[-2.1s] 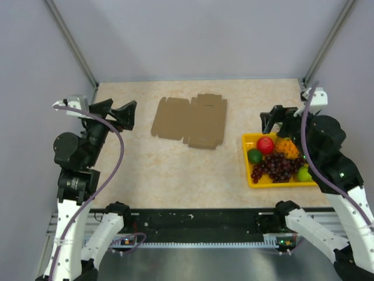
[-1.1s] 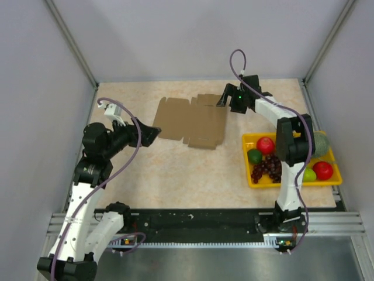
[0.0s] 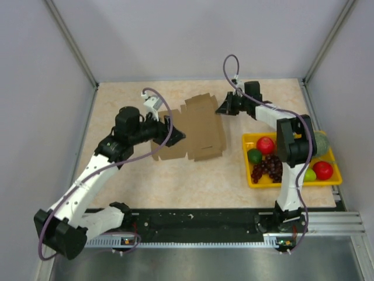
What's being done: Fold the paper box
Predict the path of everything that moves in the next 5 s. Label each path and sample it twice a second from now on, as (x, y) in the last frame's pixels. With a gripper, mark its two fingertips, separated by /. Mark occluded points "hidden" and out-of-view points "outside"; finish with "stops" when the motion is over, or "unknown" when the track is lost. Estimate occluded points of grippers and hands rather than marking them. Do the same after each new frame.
brown cardboard box blank: (190, 129) (190, 144) (191, 158) (191, 159) (192, 159) (192, 159) (192, 160) (192, 158) (192, 158) (192, 160) (194, 164)
robot's left gripper: (173, 130)/(184, 134) (179, 100)/(193, 108) (189, 117)/(193, 124) (192, 127)/(192, 127) (193, 129)/(193, 129) (155, 124)/(168, 133) (166, 132)/(173, 139) (174, 141)/(176, 143) (181, 145)/(183, 149) (179, 135)/(184, 144) (204, 106)/(211, 116)
robot's right gripper: (216, 112)/(216, 112) (218, 123)/(218, 123) (216, 131)/(216, 131) (211, 138)/(212, 132) (206, 139)/(206, 139) (206, 134)/(206, 134) (209, 135)/(209, 135) (209, 131)/(209, 131) (208, 130)/(208, 130) (207, 133)/(207, 133) (205, 138)/(205, 138)

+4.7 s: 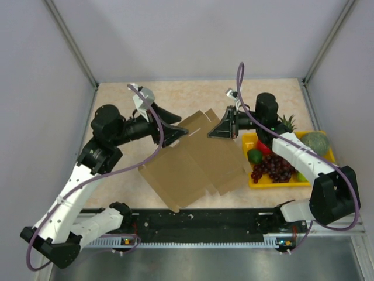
brown cardboard box blank: (193, 161) (195, 166) (195, 166) (196, 166) (198, 169) stops
robot's left gripper: (182, 118)/(189, 129) (209, 108)/(215, 115) (204, 111)/(210, 117) (208, 117)/(208, 117) (207, 118)/(207, 118) (209, 120)/(210, 122) (215, 126)/(216, 129) (216, 128)/(218, 132) (185, 112)/(194, 126) (180, 131)/(190, 143) (185, 134)/(191, 139)
robot's right gripper: (207, 134)/(207, 134) (205, 138)/(205, 138) (204, 138)/(204, 138) (205, 138)/(205, 137) (206, 139)/(206, 139) (206, 139)/(206, 139) (206, 138)/(206, 138) (205, 134)/(205, 134) (206, 142)/(206, 142) stops

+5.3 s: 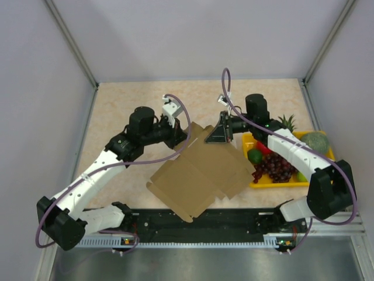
brown cardboard box blank: (200, 170) (200, 169) (201, 166) (202, 168) (202, 169) (204, 171) (208, 174) (205, 171) (202, 167) (199, 167) (198, 165)
robot's left gripper: (188, 135)/(188, 135) (187, 134)/(187, 134) (190, 130)/(190, 130) (188, 132)/(189, 132) (187, 129)/(189, 132) (193, 131)/(193, 131) (193, 134)/(193, 134) (189, 128)/(191, 130) (174, 124)/(176, 124) (178, 136)/(180, 137) (188, 141)/(192, 144)
robot's right gripper: (204, 141)/(204, 140) (208, 142)/(209, 141) (212, 139)/(212, 139) (210, 141)/(210, 141) (211, 145)/(211, 145) (211, 146)/(212, 145) (217, 147)/(219, 145) (215, 144)/(215, 144) (214, 141)/(214, 141) (212, 139)/(212, 139) (210, 140)/(210, 140)

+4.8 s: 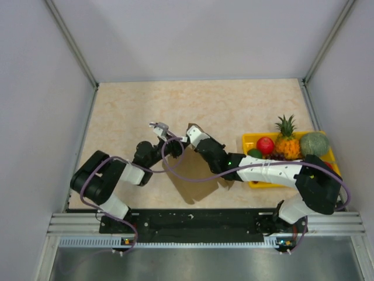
robot's left gripper: (187, 139)/(190, 141) (189, 133)/(193, 136) (190, 130)/(194, 134) (191, 130)/(193, 131) (191, 132)/(191, 132) (190, 132)/(190, 132) (190, 132)/(190, 132) (190, 132)/(190, 132) (190, 132)/(190, 132) (178, 131)/(186, 137) (164, 128)/(168, 127)

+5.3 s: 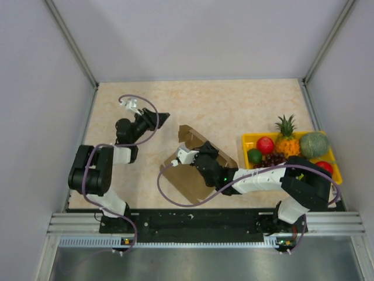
brown cardboard box blank: (198, 166) (198, 167) (198, 167) (197, 169) (196, 170) (196, 172) (196, 172) stops
robot's left gripper: (164, 114)/(168, 114) (175, 124)/(177, 124) (180, 133)/(182, 132) (181, 136)/(183, 137) (183, 139)/(185, 140) (185, 138)/(188, 140) (188, 139)/(191, 142) (173, 145)/(179, 146) (170, 164)/(171, 164) (173, 158)/(173, 158) (174, 154)/(174, 154)

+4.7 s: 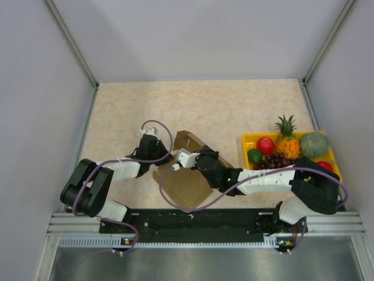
robot's left gripper: (172, 157)/(172, 157) (170, 157)/(171, 157) (167, 147)/(173, 145) (177, 141)/(180, 141) (179, 142)/(179, 142) (177, 148)/(178, 148) (179, 152)/(182, 153) (182, 156)/(185, 157) (155, 147)/(161, 145) (166, 153)/(172, 152) (171, 150)/(177, 151)
robot's right gripper: (205, 146)/(205, 146) (203, 147)/(203, 147) (203, 147)/(203, 147) (203, 147)/(203, 147) (204, 148)/(204, 148) (200, 151)/(200, 151) (200, 153)/(200, 153) stops

